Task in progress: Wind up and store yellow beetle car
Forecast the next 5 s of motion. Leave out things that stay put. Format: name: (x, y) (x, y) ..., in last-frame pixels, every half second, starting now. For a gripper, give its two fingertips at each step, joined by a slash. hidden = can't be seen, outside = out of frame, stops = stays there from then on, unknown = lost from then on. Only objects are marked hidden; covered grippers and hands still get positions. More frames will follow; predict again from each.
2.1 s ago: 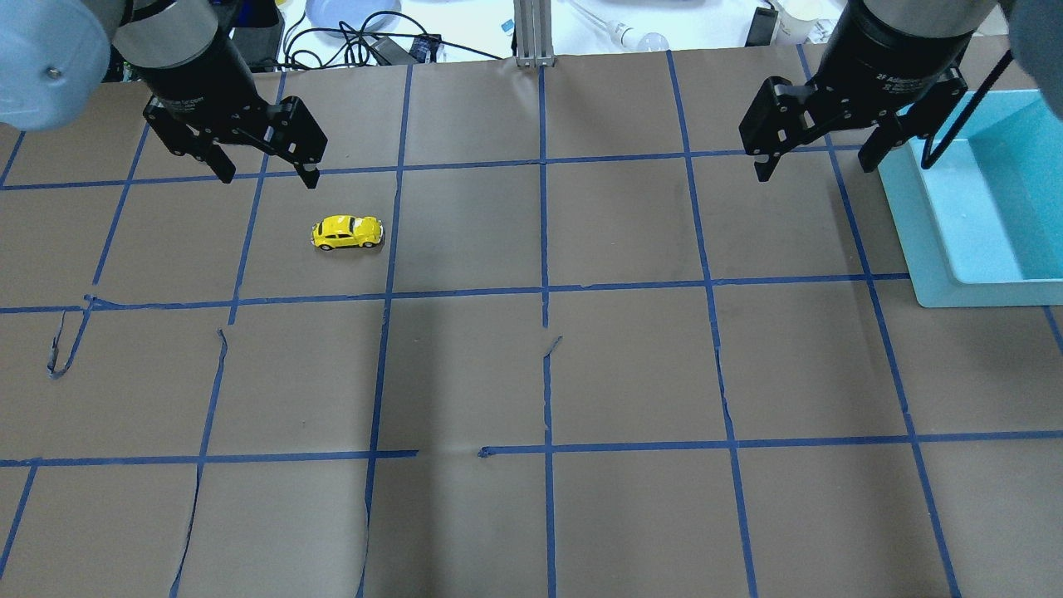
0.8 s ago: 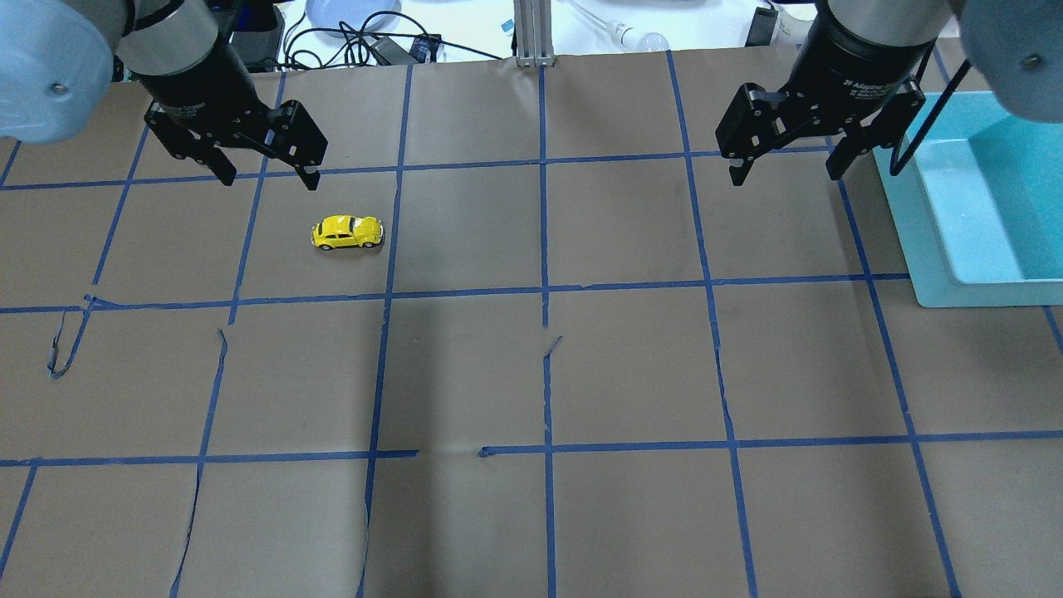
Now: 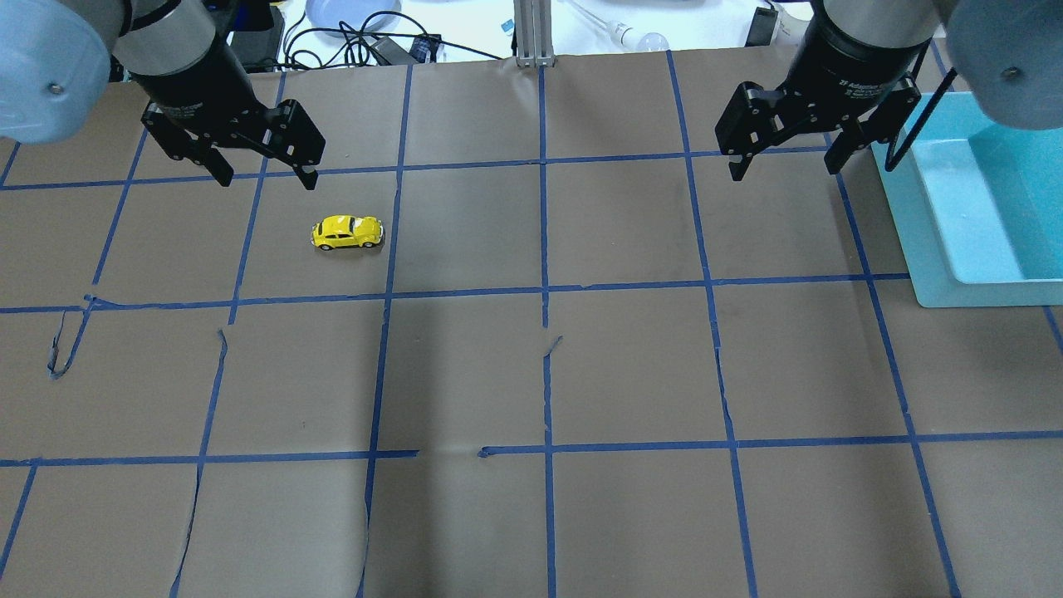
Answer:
yellow toy beetle car: (347, 233) (347, 233) (347, 233) (347, 233) (347, 233) (347, 233) (347, 233) (347, 233) (347, 233) (349, 230) (362, 217)
robot's left gripper: (234, 182)/(311, 183) (232, 176)/(309, 178) (237, 177)/(313, 177) (240, 182)/(315, 157) (275, 208)/(322, 158) (307, 236)/(330, 183) (323, 234)/(333, 182) (334, 245)/(342, 196) (339, 257)/(347, 210) (334, 253)/(339, 216) (351, 232)/(352, 209)
robot's right gripper: (739, 172)/(827, 167) (739, 166)/(826, 161) (753, 162)/(842, 158) (757, 161)/(846, 158) (759, 164)/(847, 160) (759, 168)/(846, 162) stops

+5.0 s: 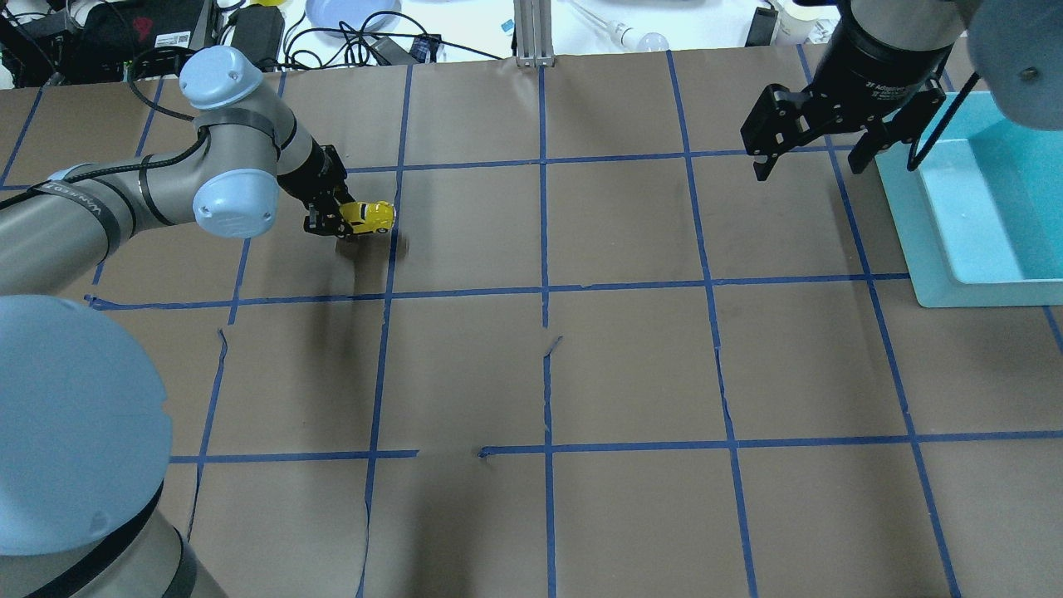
yellow toy beetle car: (360, 218) (398, 212) (414, 223) (424, 237) (421, 231) (409, 230) (398, 229) (360, 233) (333, 234) (301, 234) (293, 234)
robot's left gripper: (349, 234)/(351, 210) (386, 223)/(388, 199) (407, 242)/(410, 219) (411, 249)/(414, 226) (414, 242)/(417, 220) (413, 244)/(416, 221) (382, 241)/(385, 219) (350, 243)/(354, 221) (323, 245)/(327, 223) (289, 247)/(294, 226) (272, 245)/(277, 222)

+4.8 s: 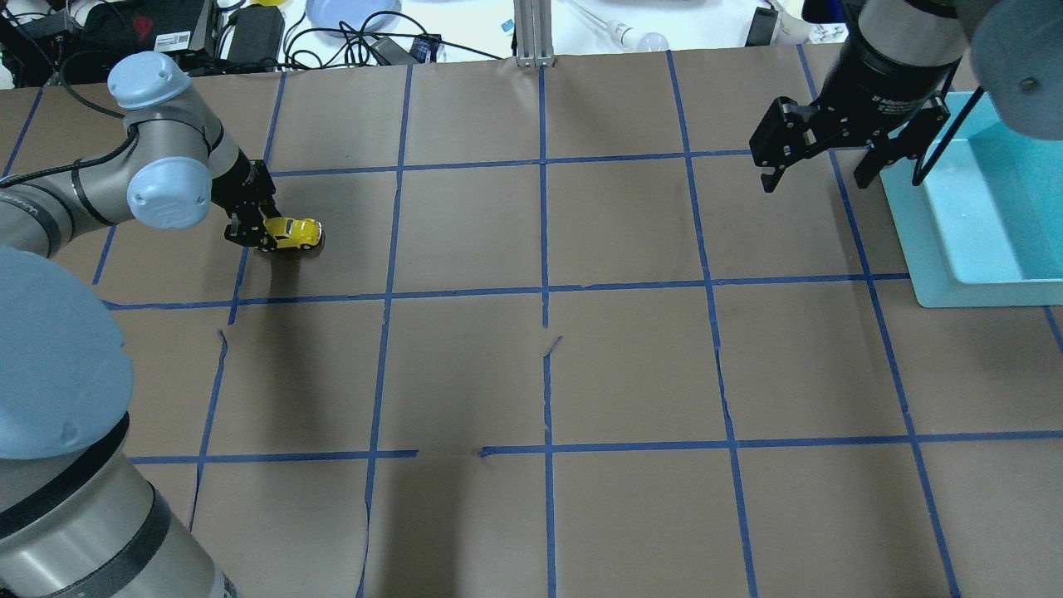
yellow toy beetle car: (287, 234) (304, 234) (593, 214) (835, 196) (829, 194) (822, 193) (822, 193) (822, 193) (822, 193) (822, 193) (840, 184)
robot's left gripper: (275, 247)/(280, 225) (269, 244)/(277, 207) (240, 209)/(263, 167) (190, 162)/(244, 124) (177, 160)/(243, 132) (188, 153)/(263, 132) (233, 154)/(311, 145) (239, 162)/(318, 159) (229, 181)/(309, 175) (226, 189)/(306, 181) (227, 196)/(306, 189)
robot's right gripper: (769, 185)/(855, 181) (748, 188)/(835, 183) (741, 184)/(828, 179) (741, 184)/(827, 180) (749, 183)/(834, 178) (816, 184)/(879, 154) (833, 170)/(863, 123) (824, 182)/(835, 131) (820, 196)/(826, 147) (832, 207)/(834, 159) (828, 204)/(830, 172)

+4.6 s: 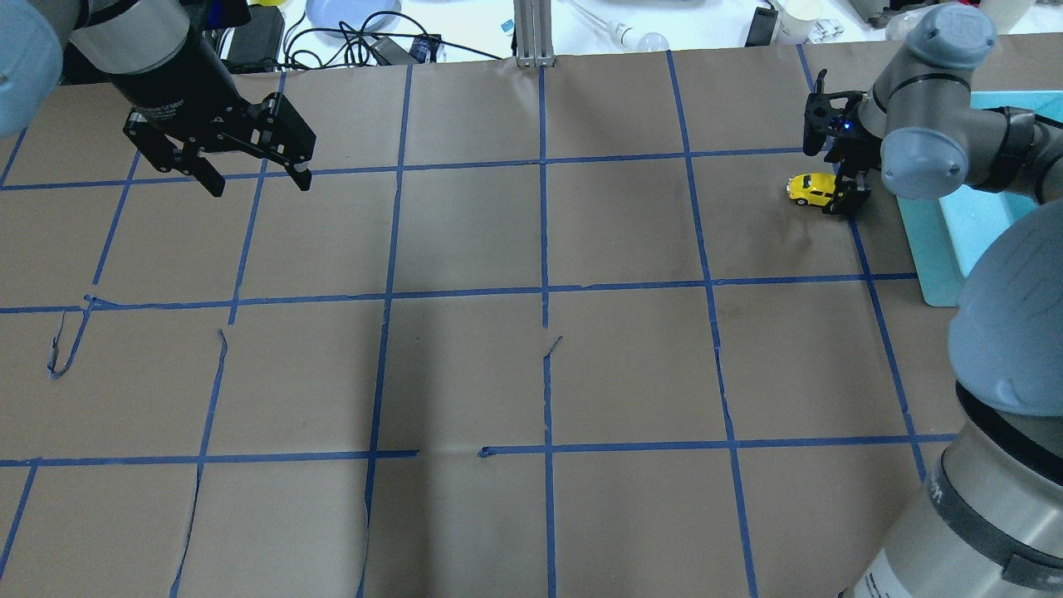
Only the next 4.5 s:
yellow toy beetle car: (822, 193) (842, 183) (863, 174) (883, 165) (980, 166) (1008, 186) (993, 198) (979, 210) stops
robot's right gripper: (831, 207)/(834, 160) (828, 204)/(830, 173) (835, 187)/(838, 166) (874, 163)/(890, 146) (980, 157)/(1006, 149) (1001, 181)/(1029, 177) (986, 195)/(1014, 194) (979, 195)/(1017, 194) (975, 153)/(1047, 147) (807, 142)/(884, 144)

